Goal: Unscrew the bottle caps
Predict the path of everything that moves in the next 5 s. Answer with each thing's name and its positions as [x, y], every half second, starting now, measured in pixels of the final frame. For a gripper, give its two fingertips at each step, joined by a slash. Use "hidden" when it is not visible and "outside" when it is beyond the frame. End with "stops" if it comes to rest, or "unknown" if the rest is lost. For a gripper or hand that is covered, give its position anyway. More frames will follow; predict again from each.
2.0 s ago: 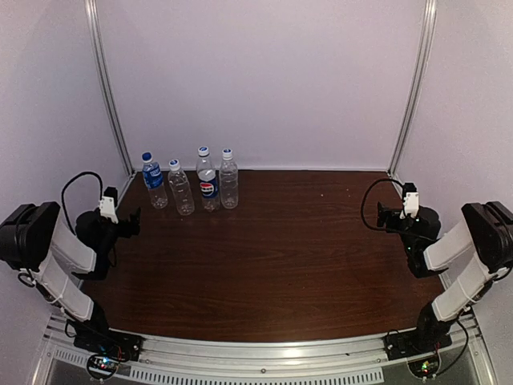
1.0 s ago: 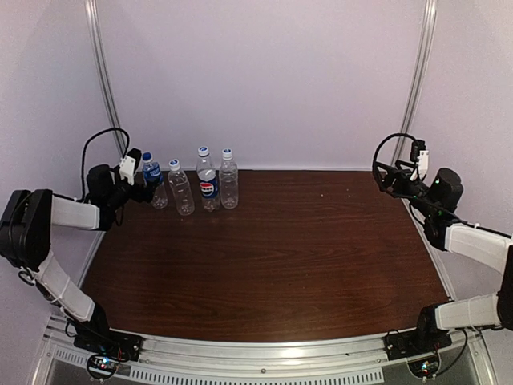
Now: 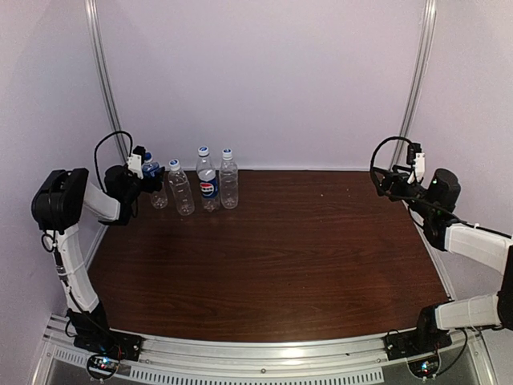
blue-label plastic bottle: [155, 182] [154, 181] [154, 169] [171, 127] [194, 103] [241, 172] [261, 201] [262, 203] [265, 193] [270, 174] [268, 175]
blue bottle cap: [147, 156] [146, 155] [147, 142] [169, 98] [196, 71] [252, 138] [276, 167] [278, 168] [283, 159] [293, 142] [295, 143]
left gripper: [164, 168]/[147, 168] [162, 168]/[146, 169] [162, 155]/[146, 157] [183, 113]/[164, 113] [212, 92]/[188, 90] [260, 167]/[241, 155] [281, 199]/[263, 183] [284, 201]/[264, 184] [284, 199]/[263, 179] [283, 197]/[261, 170] [280, 189]/[264, 169]
right gripper: [371, 170]/[380, 168] [371, 172]/[380, 170] [371, 172]/[380, 169] [367, 165]/[377, 163] [350, 154]/[368, 143] [316, 166]/[325, 143] [286, 181]/[292, 156] [271, 176]/[277, 159] [276, 160]/[280, 151] [284, 140]/[289, 134] [284, 139]/[290, 136]

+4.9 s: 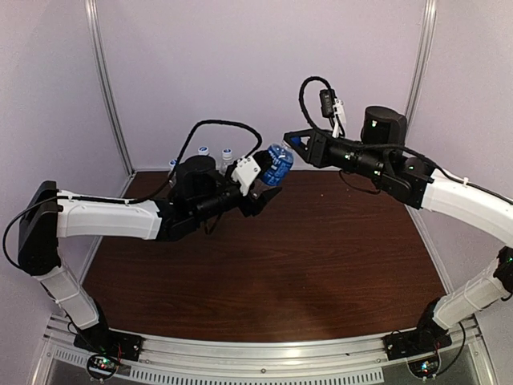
blue-label plastic bottle: [269, 173] [268, 184] [267, 189] [267, 190] [274, 209] [278, 218] [279, 212] [278, 195] [276, 188] [275, 188] [277, 199]
blue bottle cap: [294, 141] [298, 158] [301, 168] [301, 169] [310, 192] [315, 203] [314, 196] [310, 175] [308, 166] [307, 166] [310, 179]
left gripper: [281, 188]/[265, 168] [274, 194]/[263, 175] [273, 197]/[263, 180] [273, 198]/[264, 180] [278, 220]/[274, 199] [281, 232]/[279, 207] [282, 226]/[278, 202] [282, 208]/[273, 185] [281, 199]/[270, 178] [279, 199]/[270, 178] [281, 211]/[274, 188]
right gripper: [284, 138]/[289, 133] [286, 149]/[294, 152] [292, 161]/[299, 166] [294, 165]/[301, 169] [307, 195]/[309, 189] [313, 210]/[313, 195] [312, 199]/[312, 185] [307, 166]/[309, 160] [302, 154]/[306, 157] [299, 159]/[305, 164] [305, 179]/[309, 176]

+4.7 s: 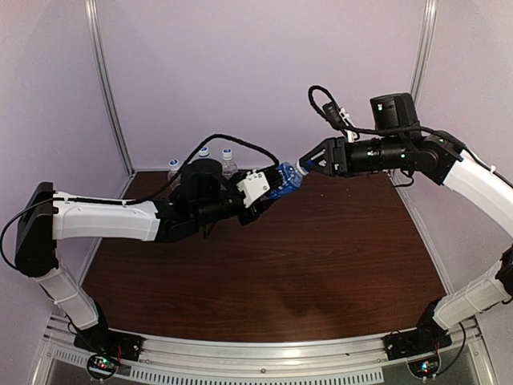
blue-label plastic bottle: [275, 188] [279, 206] [282, 221] [283, 227] [280, 208] [274, 186] [271, 181] [271, 184] [276, 202] [280, 225] [264, 212]
blue bottle cap: [306, 165] [313, 188] [318, 207] [319, 215] [313, 192] [304, 163] [301, 157] [302, 160] [310, 184] [321, 210] [335, 183]
left gripper: [279, 199]/[270, 178] [282, 219]/[277, 196] [285, 236]/[282, 210] [285, 242]/[283, 215] [282, 222]/[276, 197] [275, 197]/[267, 177] [272, 192]/[264, 173] [272, 194]/[264, 175] [277, 214]/[271, 192] [282, 238]/[279, 214] [266, 225]/[261, 202]
right gripper: [299, 161]/[305, 165] [309, 191]/[311, 184] [316, 217]/[316, 198] [316, 229]/[316, 202] [312, 186]/[314, 171] [302, 154]/[307, 149] [296, 157]/[302, 154] [296, 159]/[302, 160] [306, 186]/[309, 180] [321, 218]/[319, 201] [332, 192]/[334, 175]

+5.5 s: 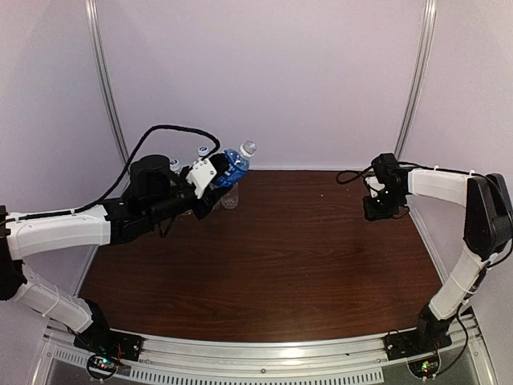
blue-label plastic bottle: [226, 174] [222, 167] [232, 172] [250, 178] [258, 180] [262, 178] [302, 158] [357, 179] [367, 183] stops
blue bottle cap: [372, 217] [384, 240] stops
left gripper: [232, 187]/[220, 166] [229, 181]/[215, 160] [240, 187]/[225, 164] [260, 193]/[241, 171] [270, 197]/[249, 174] [271, 198]/[251, 172] [266, 191]/[245, 160] [245, 179]/[223, 155] [240, 178]/[219, 156] [231, 173]/[209, 156] [206, 164]/[182, 160]
right gripper: [367, 218]/[375, 218] [380, 241]/[387, 241] [368, 218]/[375, 217] [310, 153]/[325, 138] [273, 149]/[278, 131] [264, 150]/[270, 138] [299, 126]/[308, 120] [354, 154]/[362, 152] [362, 160]/[372, 159] [362, 157]/[374, 157] [362, 147]/[375, 148]

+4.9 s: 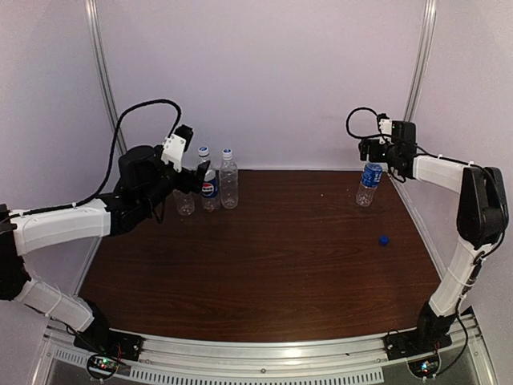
clear unlabeled plastic bottle: [181, 189] [181, 189] [182, 188] [181, 188] [181, 189] [177, 188] [169, 176] [186, 161] [233, 197] [237, 195] [237, 195]
white bottle cap with blue top: hidden [174, 164] [176, 161] [175, 162] [173, 163] [167, 163] [159, 147] [180, 124] [239, 161] [242, 158] [241, 157]
left gripper: [210, 161]/[185, 156] [180, 184]/[163, 184] [185, 181]/[169, 180] [189, 171]/[170, 173] [187, 166]/[170, 171] [179, 165]/[166, 170] [174, 150]/[157, 155] [199, 135]/[176, 136] [254, 181]/[230, 170] [258, 179]/[233, 168] [258, 178]/[233, 168]
right gripper: [361, 152]/[374, 153] [368, 113]/[381, 113] [367, 113]/[381, 115] [368, 114]/[382, 115] [370, 113]/[383, 115] [369, 113]/[383, 114] [359, 111]/[375, 109] [312, 117]/[330, 105] [259, 149]/[269, 128] [237, 167]/[247, 149] [234, 162]/[243, 150]

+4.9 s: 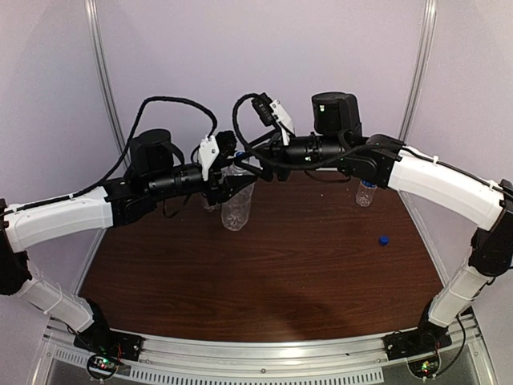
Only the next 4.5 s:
clear unlabeled plastic bottle: [237, 195] [237, 196] [239, 186] [239, 177] [237, 172] [241, 175] [246, 186] [253, 214] [251, 190] [246, 172]
white bottle cap with blue top: [241, 157] [240, 158] [247, 147] [251, 138] [252, 138] [266, 145] [273, 159] [279, 189] [275, 161] [268, 143]
left gripper: [258, 178]/[233, 168] [257, 178]/[233, 168] [256, 189]/[233, 169] [258, 197]/[235, 172] [250, 188]/[233, 166] [247, 187]/[236, 168] [253, 200]/[242, 177] [263, 233]/[253, 203] [264, 208]/[248, 181] [257, 188]/[242, 164]
right gripper: [234, 162]/[244, 150] [233, 161]/[242, 152] [240, 148]/[248, 140] [245, 137]/[252, 130] [250, 142]/[256, 138] [252, 144]/[265, 143] [261, 160]/[270, 153] [274, 198]/[275, 180] [269, 178]/[276, 150] [266, 131]/[271, 129]

